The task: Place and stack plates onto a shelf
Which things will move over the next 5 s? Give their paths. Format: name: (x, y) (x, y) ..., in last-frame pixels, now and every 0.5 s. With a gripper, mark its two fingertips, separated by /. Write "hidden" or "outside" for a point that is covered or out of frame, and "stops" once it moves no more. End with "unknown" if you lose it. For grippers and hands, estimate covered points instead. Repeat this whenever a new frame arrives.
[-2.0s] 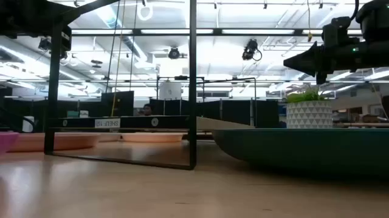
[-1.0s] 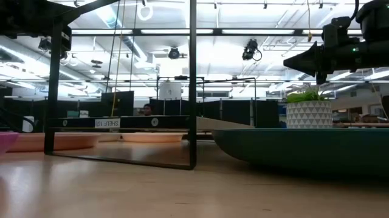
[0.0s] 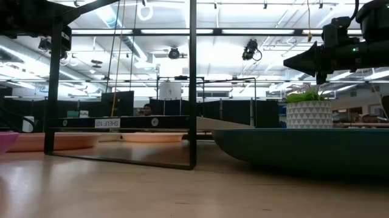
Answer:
robot's left gripper: (77, 11)/(77, 11) (77, 11)/(77, 11) (77, 12)/(77, 11) (77, 4)/(76, 3) stops
robot's right gripper: (283, 63)/(283, 64) (283, 63)/(283, 64) (285, 44)/(285, 45) (274, 57)/(274, 58) (284, 96)/(283, 96) (296, 122)/(293, 121) (307, 115)/(301, 114) (358, 119)/(343, 119) (388, 133)/(371, 130) outside/(376, 127) (385, 129)/(368, 128)

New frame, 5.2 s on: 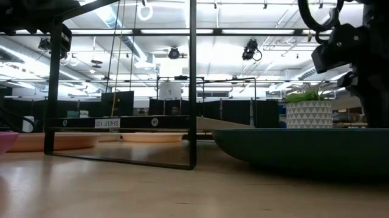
red plate: hidden hidden hidden (324, 109) (268, 99) (225, 107) (215, 113) stops
robot's right gripper: outside/(381, 136) outside/(383, 137) (384, 128)/(384, 128) (363, 86)/(363, 86) (288, 81)/(288, 81) (244, 103)/(243, 103) (235, 107)/(234, 107) (242, 99)/(237, 97) (280, 97)/(275, 96) (333, 114)/(318, 112) outside/(382, 87)

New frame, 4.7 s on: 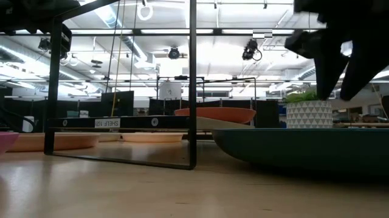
dark green plate: (331, 151) (331, 151) (328, 151) (331, 138) (325, 83) (270, 56) (194, 61) (164, 92) (156, 101) stops
robot's left gripper: (77, 5)/(77, 4) (77, 1)/(76, 1) (77, 0)/outside (78, 1)/(78, 1) (79, 2)/(79, 1) (85, 10)/(85, 10) (90, 19)/(90, 18) stops
robot's right gripper: (345, 98)/(324, 98) outside outside outside outside (339, 54)/(337, 54) (258, 70)/(256, 70) (227, 99)/(224, 98) (224, 104)/(211, 98) (266, 87)/(255, 83) (285, 119)/(282, 114)

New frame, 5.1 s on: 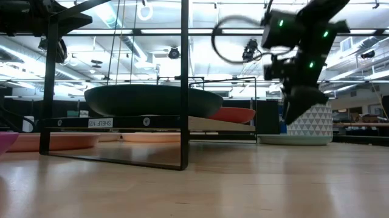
dark green plate: (154, 102) (154, 102) (154, 102) (156, 100) (166, 92) (176, 83) (186, 79) (199, 94) (211, 108) (214, 111) (214, 111)
robot's left gripper: (90, 19)/(90, 18) (90, 18)/(90, 18) (90, 18)/(90, 18) (90, 18)/(90, 17) (91, 22)/(91, 21) (91, 24)/(91, 23) (91, 24)/(91, 23) (92, 28)/(92, 27) (96, 43)/(96, 41) (103, 84)/(104, 83) (111, 108)/(114, 107)
robot's right gripper: (287, 125)/(285, 121) (286, 123)/(285, 120) (265, 77)/(256, 76) (232, 100)/(216, 89) (211, 112)/(206, 108) (206, 99)/(204, 97) (223, 93)/(222, 92) (233, 105)/(231, 104) (234, 86)/(230, 83) (224, 71)/(221, 68) (228, 66)/(225, 66)

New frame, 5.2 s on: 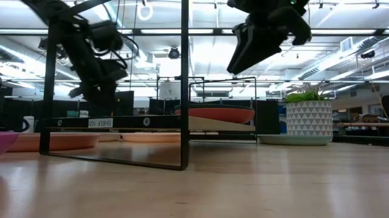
peach plate: (91, 137) (91, 137) (91, 137) (94, 114) (114, 81) (144, 53) (161, 52) (177, 42) (182, 39) (187, 40) (190, 55)
robot's left gripper: (111, 113)/(117, 112) (106, 130)/(113, 130) (102, 139)/(107, 140) (104, 113)/(104, 113) (105, 53)/(104, 53) (101, 51)/(99, 52) (122, 52)/(120, 53) (129, 46)/(128, 46) (135, 42)/(133, 42) (146, 37)/(135, 38) (146, 4)/(132, 0)
robot's right gripper: (234, 73)/(230, 72) (243, 82)/(238, 80) (258, 84)/(250, 82) (264, 92)/(256, 90) (274, 74)/(266, 72) (269, 59)/(262, 57) (257, 45)/(251, 40) (224, 58)/(219, 33) (203, 46)/(202, 31) (204, 45)/(203, 36) (209, 60)/(207, 50)

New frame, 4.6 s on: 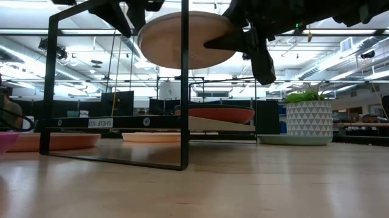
peach plate: (188, 40) (190, 59) (192, 77) (188, 96) (180, 111) (176, 111) stops
light orange plate: (153, 137) (153, 137) (153, 137) (153, 137) (153, 137) (153, 137) (148, 121) (144, 131) (143, 138) (142, 138) (137, 133)
robot's left gripper: (145, 34)/(132, 35) outside (149, 5)/outside (130, 71)/(131, 68) (123, 104)/(122, 106) (128, 122)/(124, 125) (134, 131)/(130, 134) (133, 132)/(129, 135) (116, 129)/(108, 130) (115, 134)/(106, 136) (108, 135)/(108, 135)
robot's right gripper: (205, 45)/(205, 36) (210, 66)/(207, 57) (211, 75)/(207, 66) (212, 97)/(202, 80) (214, 96)/(200, 74) (231, 81)/(220, 58) (249, 78)/(236, 54) (249, 80)/(236, 57) (245, 82)/(232, 61) stops

